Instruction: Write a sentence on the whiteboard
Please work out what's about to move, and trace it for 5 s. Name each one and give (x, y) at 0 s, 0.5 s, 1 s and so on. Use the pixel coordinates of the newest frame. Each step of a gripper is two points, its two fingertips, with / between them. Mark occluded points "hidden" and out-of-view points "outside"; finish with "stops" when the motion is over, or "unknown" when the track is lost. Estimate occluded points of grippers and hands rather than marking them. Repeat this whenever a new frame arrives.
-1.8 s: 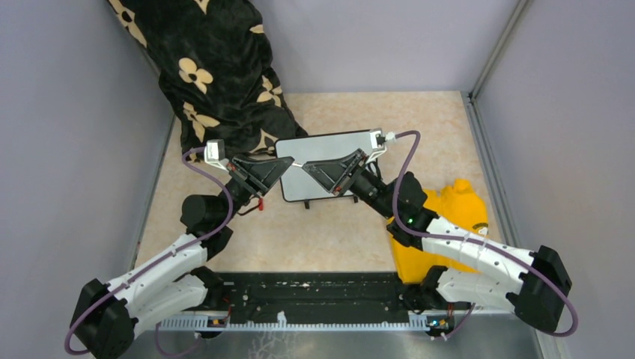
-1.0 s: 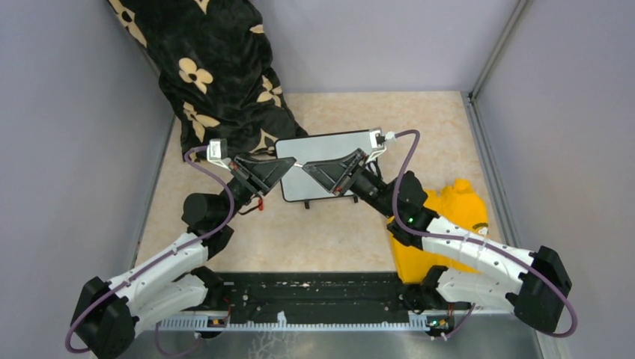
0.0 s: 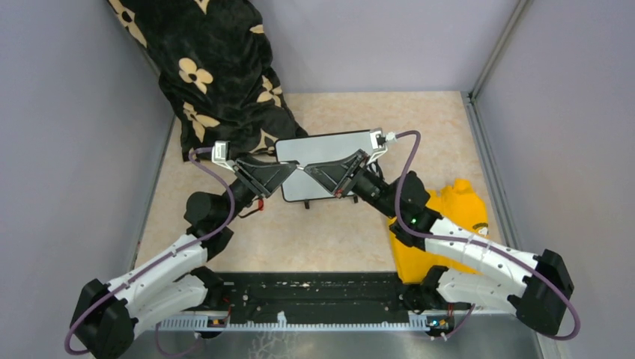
white marker pen: (308, 170) (343, 156) (358, 175) (361, 184) (351, 186) (346, 186) (343, 184) (342, 182) (341, 181) (339, 181) (330, 177)
robot's left gripper: (297, 161)/(295, 163) (262, 151)/(280, 163) (259, 166)/(286, 172) (258, 159)/(286, 161) (268, 170)/(293, 173) (283, 184)/(305, 186) (282, 217)/(300, 217) (248, 145)/(269, 139) (254, 157)/(274, 155) (268, 153)/(275, 156) (279, 169)/(281, 172)
robot's right gripper: (306, 166)/(307, 165) (343, 153)/(345, 152) (361, 176)/(364, 175) (358, 180)/(361, 180) (350, 183)/(353, 183) (345, 183)/(348, 182) (343, 182)/(346, 181) (340, 182)/(343, 181) (340, 180)/(343, 179) (340, 179)/(343, 178) (330, 178)/(333, 176)

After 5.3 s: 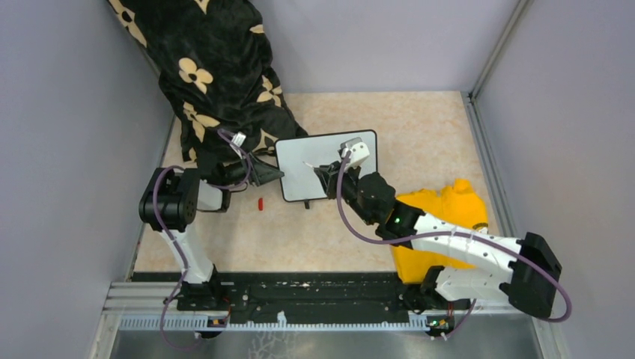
white marker pen: (316, 170) (310, 169) (305, 170) (302, 173) hidden hidden hidden hidden hidden hidden hidden
robot's right gripper: (316, 168)/(319, 167) (307, 166)/(310, 164) (305, 168)/(308, 166) (301, 165)/(304, 163) (295, 157)/(298, 156) (298, 155)/(301, 154) (298, 161)/(301, 160) (299, 160)/(302, 159) (296, 157)/(299, 156) (292, 161)/(295, 160) (293, 163)/(296, 161)

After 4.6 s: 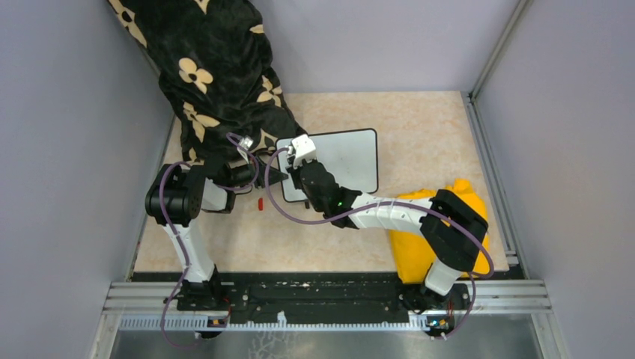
robot's right gripper: (292, 162)/(295, 160) (294, 163)/(297, 162) (301, 164)/(304, 163) (299, 168)/(301, 167) (293, 169)/(296, 167) (298, 167)/(300, 165) (304, 159)/(307, 158) (304, 161)/(306, 160) (304, 162)/(307, 161) stops

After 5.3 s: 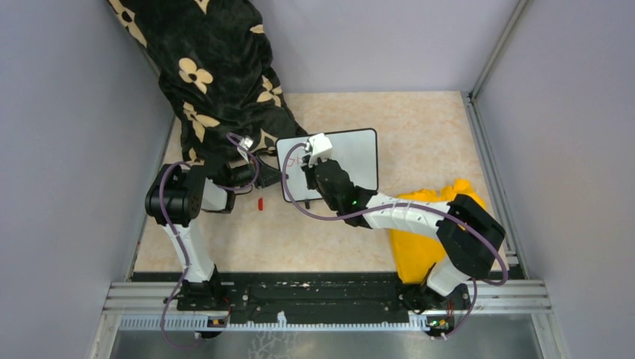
white marker pen: (303, 168) (308, 165) (310, 167) (311, 171) (312, 167) (314, 165) (316, 166) stops
robot's right gripper: (305, 163)/(308, 162) (309, 160)/(312, 158) (313, 164)/(316, 163) (314, 167)/(317, 166) (314, 162)/(317, 161) (316, 159)/(319, 158) (319, 161)/(322, 160) stops

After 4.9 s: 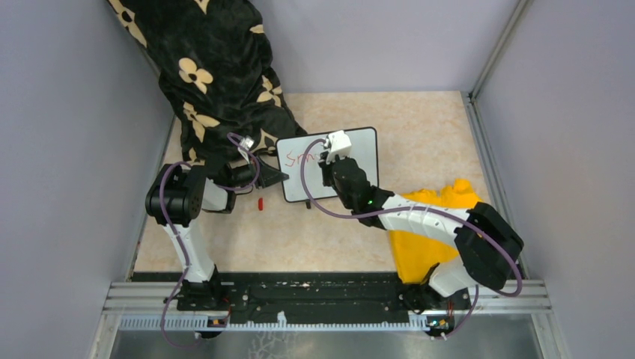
white marker pen: (320, 164) (320, 164) (323, 166) (326, 161) (326, 154) (325, 154) (326, 155) (330, 164) stops
robot's right gripper: (322, 160)/(325, 159) (322, 160)/(325, 159) (323, 164)/(326, 163) (325, 157)/(328, 156) (326, 149)/(329, 149) (326, 149)/(329, 148) (327, 153)/(330, 152) (331, 163)/(334, 162) (334, 162)/(337, 162) stops

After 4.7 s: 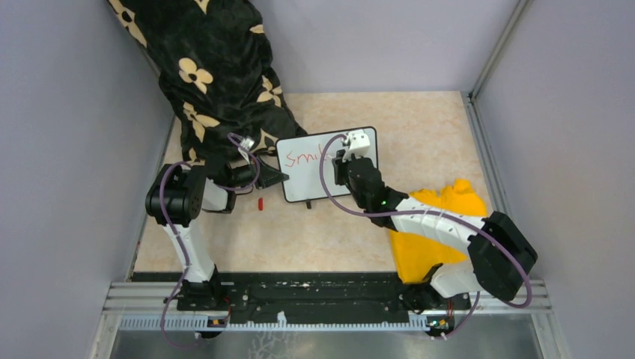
white marker pen: (333, 162) (334, 161) (338, 159) (337, 158) (335, 157) (336, 161) (343, 162) (335, 162) (324, 159) stops
robot's right gripper: (334, 159)/(337, 158) (336, 158)/(339, 158) (339, 156)/(342, 155) (338, 153)/(341, 153) (335, 155)/(338, 154) (336, 161)/(339, 160) (344, 161)/(347, 161) (335, 161)/(338, 160) (318, 155)/(321, 154) stops

